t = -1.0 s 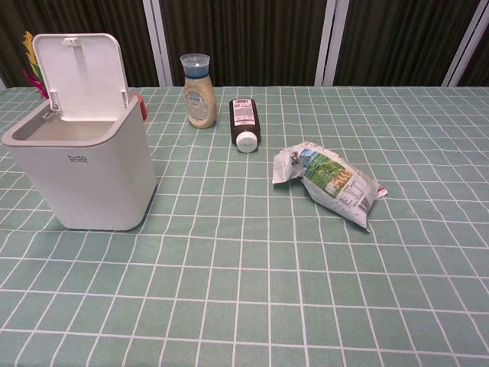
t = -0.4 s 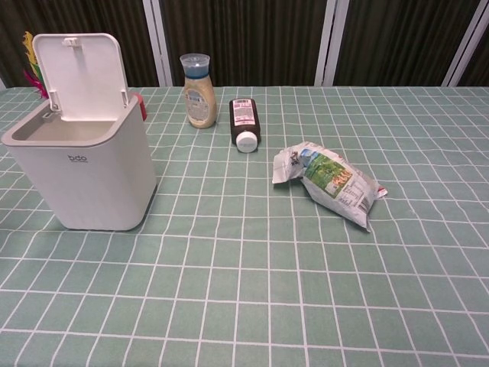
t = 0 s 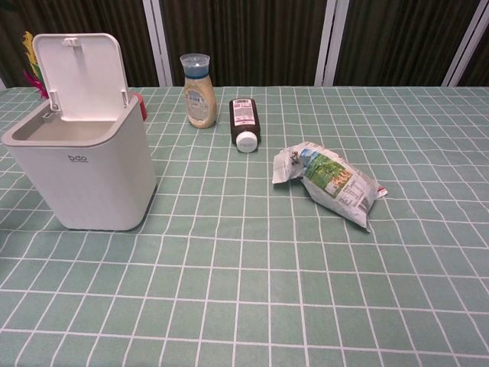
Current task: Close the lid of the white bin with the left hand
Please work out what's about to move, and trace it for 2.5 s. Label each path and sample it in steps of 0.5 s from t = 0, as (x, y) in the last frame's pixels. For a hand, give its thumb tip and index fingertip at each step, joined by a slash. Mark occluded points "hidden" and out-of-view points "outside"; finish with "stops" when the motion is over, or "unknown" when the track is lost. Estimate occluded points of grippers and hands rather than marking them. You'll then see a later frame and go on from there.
white bin lid: (83, 76) (83, 76) (79, 77) (74, 105) (74, 119) (73, 119)
black robot hand: outside (53, 23)/(91, 28) (39, 37)/(77, 35) (18, 93)/(68, 102) (28, 116)/(75, 127) outside

